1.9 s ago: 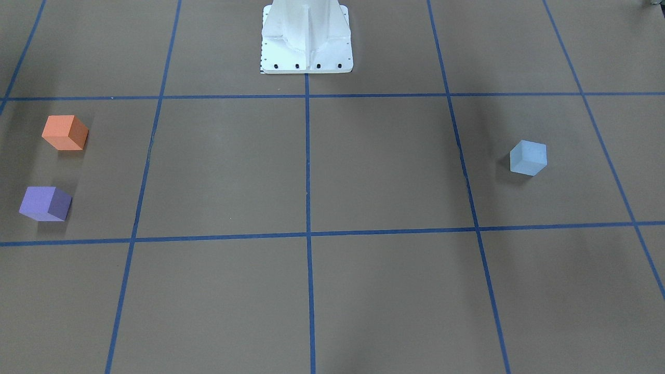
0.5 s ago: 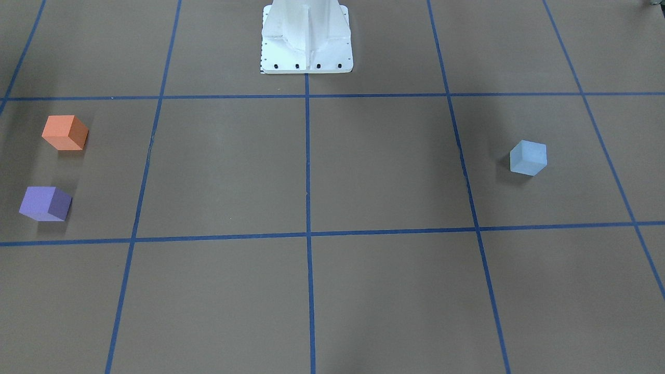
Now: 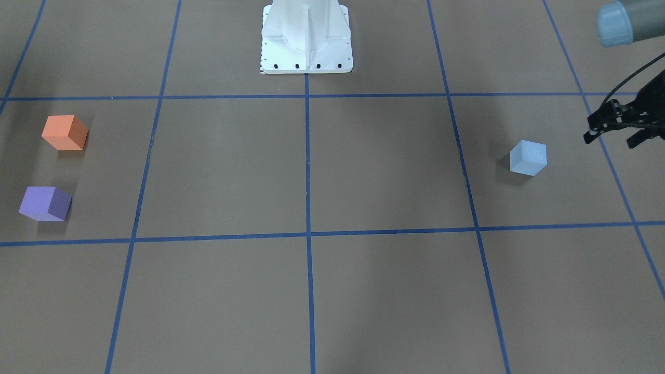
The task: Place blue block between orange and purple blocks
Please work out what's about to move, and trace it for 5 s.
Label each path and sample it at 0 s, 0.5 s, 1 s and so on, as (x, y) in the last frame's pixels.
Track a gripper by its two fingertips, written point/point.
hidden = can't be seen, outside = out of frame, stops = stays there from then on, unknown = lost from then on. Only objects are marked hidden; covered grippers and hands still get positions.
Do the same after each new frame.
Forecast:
light blue block: (528, 158) (528, 158) (528, 158) (528, 158) (529, 158) (502, 159) (444, 162) (408, 164) hidden hidden hidden
robot's left gripper: (629, 132)/(588, 128) (566, 143)/(530, 141) (553, 147)/(518, 145) (554, 150)/(518, 149) (548, 154)/(516, 152) (533, 145)/(511, 144) (490, 144)/(466, 144) (375, 160)/(350, 164) (321, 184)/(298, 189) (315, 195)/(291, 196) (317, 197)/(294, 199)

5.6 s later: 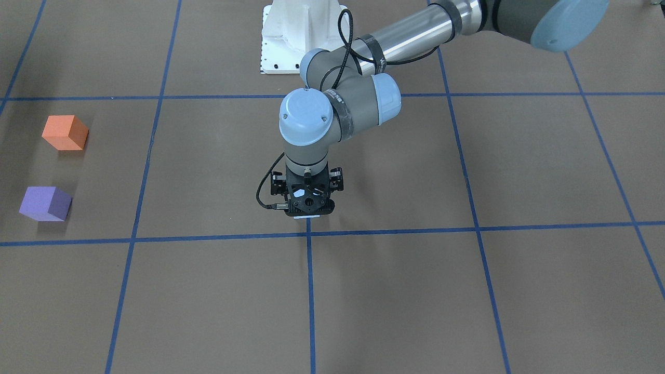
robot's left gripper: (327, 194)/(288, 197) (349, 199)/(307, 202) (424, 200)/(383, 198) (493, 201)/(452, 197) (568, 198)/(524, 194) (642, 192)/(595, 185) outside/(626, 178) stops
robot's right gripper: outside outside outside (129, 151)/(77, 159) (238, 146)/(190, 150) (304, 180)/(259, 183) (321, 193)/(280, 196) (330, 193)/(292, 197) (327, 195)/(290, 199) stops

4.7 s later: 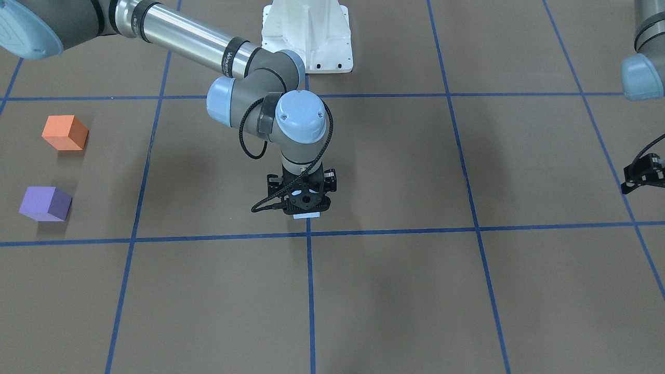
light blue block: (306, 201) (307, 201) (309, 201) (262, 183) (209, 165) (145, 159) (99, 156) (77, 159) (56, 161) (46, 165) (45, 167)
robot's right gripper: (323, 196)/(287, 200) (321, 196)/(291, 200) (322, 194)/(299, 198) (300, 172)/(274, 175) (220, 152)/(190, 153) (155, 145)/(123, 146) (106, 147)/(74, 148) (79, 153)/(49, 155) (65, 160)/(36, 162) (61, 166)/(32, 167) (58, 169)/(29, 170)

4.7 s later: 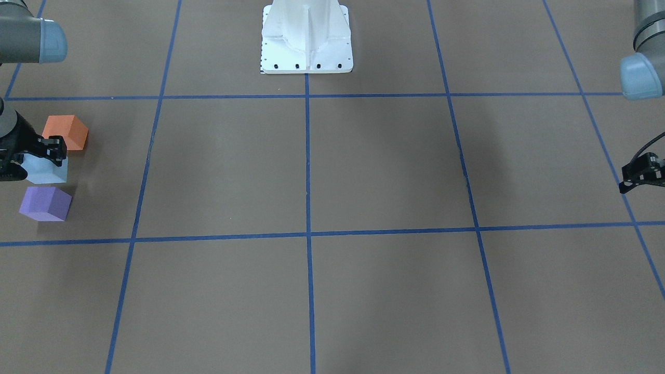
light blue block: (45, 166) (45, 167) (47, 167) (55, 165) (58, 167) (61, 170) stops
robot's left gripper: outside/(626, 175) outside/(626, 175) outside/(626, 174) outside/(626, 174) outside/(626, 174) outside/(626, 173) outside/(625, 173) outside/(625, 173) outside/(625, 173) outside/(653, 162) outside
robot's right gripper: (60, 168)/(31, 169) (57, 170)/(29, 170) (64, 170)/(36, 171) (71, 169)/(43, 170) (72, 173)/(45, 174) (75, 176)/(48, 178) (79, 172)/(46, 174) (73, 168)/(29, 170) (48, 162)/(2, 163) outside outside

